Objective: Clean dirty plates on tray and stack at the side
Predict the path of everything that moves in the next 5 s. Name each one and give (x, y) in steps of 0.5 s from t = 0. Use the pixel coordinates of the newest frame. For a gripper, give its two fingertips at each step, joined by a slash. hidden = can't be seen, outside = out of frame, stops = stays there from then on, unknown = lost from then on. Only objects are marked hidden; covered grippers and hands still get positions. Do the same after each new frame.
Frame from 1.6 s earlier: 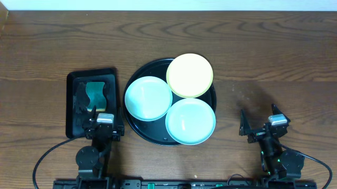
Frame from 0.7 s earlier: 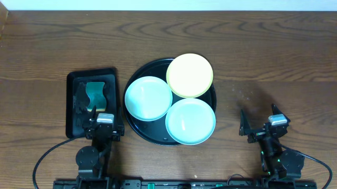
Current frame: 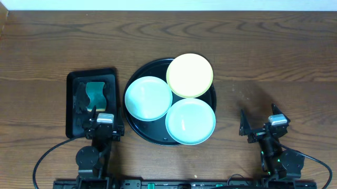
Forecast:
robot's left gripper: (98, 106)/(120, 109) (98, 106)/(120, 109) (98, 106)/(120, 109) (96, 106)/(118, 109) (94, 98)/(117, 101) (94, 89)/(117, 94) (102, 85)/(124, 92) (109, 84)/(129, 90) (96, 83)/(118, 84) (73, 88)/(95, 82) (75, 90)/(97, 83)
robot's right gripper: (243, 110)/(271, 105) (243, 110)/(272, 105) (244, 109)/(273, 105) (251, 104)/(282, 101) (255, 103)/(287, 100) (259, 98)/(294, 94) (247, 74)/(276, 67) (232, 64)/(254, 60) (195, 70)/(211, 68) (174, 88)/(184, 87) (172, 94)/(177, 93)

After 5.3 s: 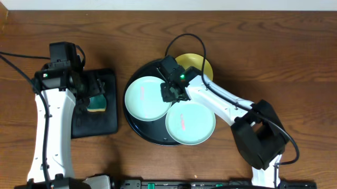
green and yellow sponge: (96, 97) (96, 97) (96, 97) (96, 97) (95, 97) (101, 88) (120, 91) (140, 102) (149, 102) (143, 100) (138, 101)
robot's left gripper: (79, 92)/(99, 86) (80, 93)/(100, 87) (84, 92)/(101, 88) (95, 96)/(107, 95) (99, 97)/(100, 97) (96, 88)/(97, 87) (131, 94)/(133, 94) (142, 104)/(143, 103) (157, 103)/(158, 103) (134, 102)/(135, 101) (149, 104)/(150, 104)

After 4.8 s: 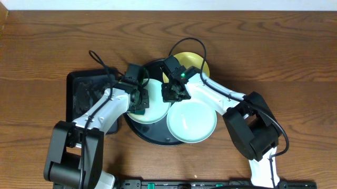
green and yellow sponge: (138, 102) (138, 100) (139, 100) (118, 93) (88, 83) (85, 86) (85, 86) (86, 87) (86, 88) stops
light mint plate: (148, 101) (148, 101) (149, 102) (149, 103) (148, 99) (149, 89) (152, 77) (157, 78) (185, 76) (231, 67) (247, 85)
robot's left gripper: (140, 104)/(141, 103) (147, 95)/(148, 96) (139, 101)/(140, 102) (129, 88)/(130, 88) (85, 85)/(86, 85) (83, 87)/(85, 86) (83, 87)/(85, 87) (84, 88)/(85, 87) stops
robot's right gripper: (170, 97)/(170, 97) (171, 97)/(171, 97) (171, 97)/(171, 97) (171, 97)/(171, 97) (169, 93)/(169, 93) (167, 80)/(167, 80) (166, 77)/(166, 77) (172, 76)/(172, 76) (189, 69)/(189, 69) (267, 66)/(267, 66) (271, 91)/(271, 91)

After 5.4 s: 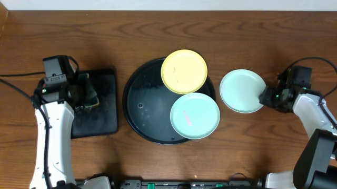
green and yellow sponge: (88, 91) (88, 91) (88, 91) (89, 91) (90, 90) (91, 90) (104, 89) (127, 93) (148, 105) (158, 110) (154, 112)
light mint plate: (195, 116) (195, 116) (195, 116) (189, 115) (183, 114) (176, 112) (162, 114) stops
robot's left gripper: (86, 92)/(88, 91) (87, 91)/(88, 90) (87, 91)/(88, 90) (87, 91)/(88, 90) (87, 91)/(88, 90) (89, 91)/(90, 90) (101, 89)/(103, 88) (128, 92)/(129, 91) (149, 108)/(151, 107) (157, 112)/(159, 112) (152, 114)/(153, 114)
robot's right gripper: (261, 96)/(271, 101) (238, 62)/(250, 63) (219, 95)/(230, 95) (217, 108)/(227, 108) (215, 111)/(217, 111) (199, 109)/(199, 109) (181, 110)/(187, 111) (184, 110)/(185, 111) stops

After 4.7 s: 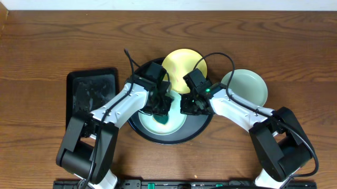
green and yellow sponge: (162, 111) (148, 112) (145, 101) (139, 92) (121, 89) (103, 86) stops
light mint plate: (163, 112) (160, 112) (161, 111) (162, 109) (165, 99) (168, 90) (172, 78) (185, 73) (210, 78) (235, 84) (247, 89)
robot's left gripper: (166, 112)/(167, 113) (147, 113)/(148, 113) (167, 110)/(168, 110) (135, 86)/(137, 86) (101, 83)/(102, 82) stops
robot's right gripper: (185, 110)/(185, 110) (184, 111)/(184, 111) (185, 110)/(185, 110) (185, 110)/(185, 110) (183, 104)/(183, 104) (188, 86)/(188, 86) (189, 74)/(189, 74) (192, 79)/(192, 79) (194, 78)/(194, 78) (275, 79)/(275, 79) (271, 90)/(276, 93)

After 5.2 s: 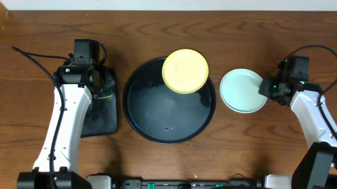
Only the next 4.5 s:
green and yellow sponge: (103, 86) (103, 86) (103, 86) (105, 85) (118, 84) (143, 86) (158, 96) (167, 98) (162, 95) (157, 93)
yellow plate: (185, 71) (185, 71) (185, 71) (183, 74) (177, 83) (171, 98) (170, 98) stops
robot's left gripper: (101, 83)/(102, 83) (101, 83)/(102, 82) (101, 83)/(102, 82) (101, 83)/(102, 82) (113, 82)/(114, 82) (146, 86)/(148, 86) (161, 98)/(162, 98) (164, 97)/(166, 97) (170, 99)/(171, 99) (158, 94)/(159, 93)
robot's right gripper: (260, 85)/(269, 89) (215, 45)/(230, 44) (204, 64)/(206, 64) (207, 64)/(207, 64) (194, 85)/(194, 85) (192, 95)/(192, 95) stops

